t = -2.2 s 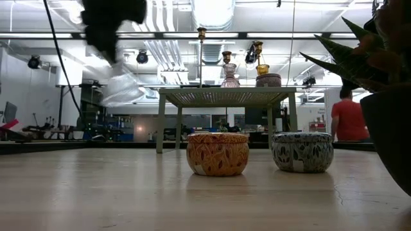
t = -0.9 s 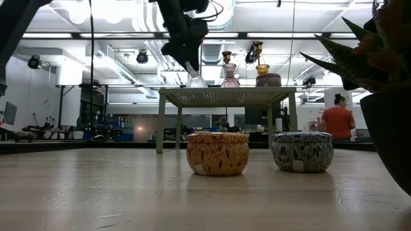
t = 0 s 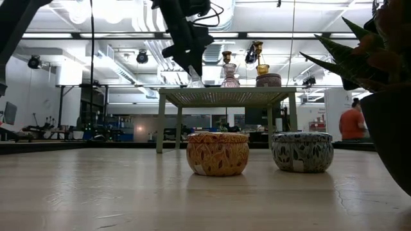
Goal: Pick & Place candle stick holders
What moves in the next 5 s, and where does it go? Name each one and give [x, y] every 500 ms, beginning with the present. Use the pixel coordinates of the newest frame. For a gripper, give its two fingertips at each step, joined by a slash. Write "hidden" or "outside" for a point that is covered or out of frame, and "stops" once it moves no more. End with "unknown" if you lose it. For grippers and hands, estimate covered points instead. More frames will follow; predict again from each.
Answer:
orange patterned candle tin: [218, 154] [218, 154] [218, 154] [218, 154] [218, 154] [219, 154] [224, 155] [226, 142] [231, 71] [229, 56] [227, 73]
robot's left gripper: [192, 74]/[199, 74] [190, 73]/[200, 73] [185, 53]/[195, 51] [206, 27]/[209, 18] [207, 76]/[213, 62] [216, 116]/[229, 101] [228, 156]/[248, 157] [237, 160]/[255, 165] [244, 86]/[261, 72] [231, 64]/[248, 51] [227, 82]/[243, 74]

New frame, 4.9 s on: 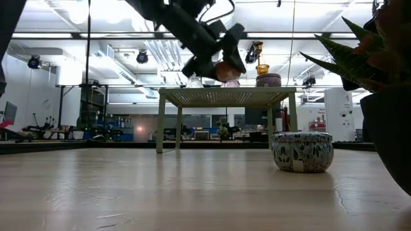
orange patterned candle tin: [227, 71] [228, 81] [229, 81] [229, 81] [229, 81] hidden hidden hidden hidden [229, 81] [229, 81]
black-and-white patterned candle tin: [302, 152] [302, 152] [302, 152] [302, 152] [303, 152] [304, 152] [306, 152] [301, 150] [292, 146] [284, 142] [277, 146]
robot's left gripper: [226, 78]/[243, 69] [225, 88]/[242, 81] [223, 85]/[242, 78] [227, 63]/[244, 58] [253, 59]/[265, 42] [273, 111]/[290, 102] [293, 156]/[316, 159] [299, 147]/[321, 146] [274, 73]/[289, 59] [228, 9]/outside [245, 69]/[263, 60]

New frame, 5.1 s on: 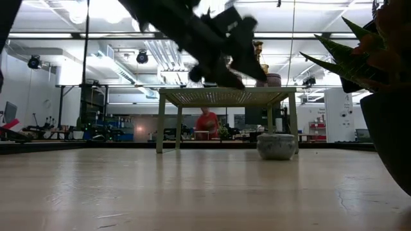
black-and-white patterned candle tin: [276, 146] [275, 147] [275, 147] [276, 147] [278, 147] [274, 145] [266, 125] [250, 76] [210, 56] [190, 71] [188, 80]
robot's left gripper: [244, 84]/[264, 76] [255, 116]/[278, 113] [271, 129]/[295, 127] [272, 139]/[295, 141] [276, 139]/[296, 140] [275, 140]/[296, 141] [270, 124]/[289, 122] [253, 76]/[269, 67] [205, 38]/[220, 29] [185, 72]/[202, 68] [186, 80]/[202, 76]

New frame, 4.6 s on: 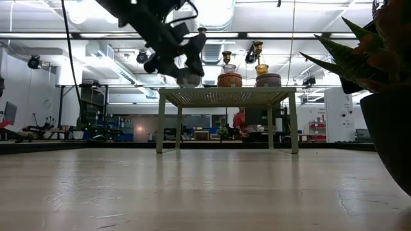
robot's left gripper: [186, 76]/[202, 72] [186, 80]/[202, 76] [186, 78]/[202, 74] [183, 64]/[199, 61] [197, 46]/[198, 44] [145, 21]/[145, 21] [107, 31]/[106, 30] [94, 23]/[93, 22] stops

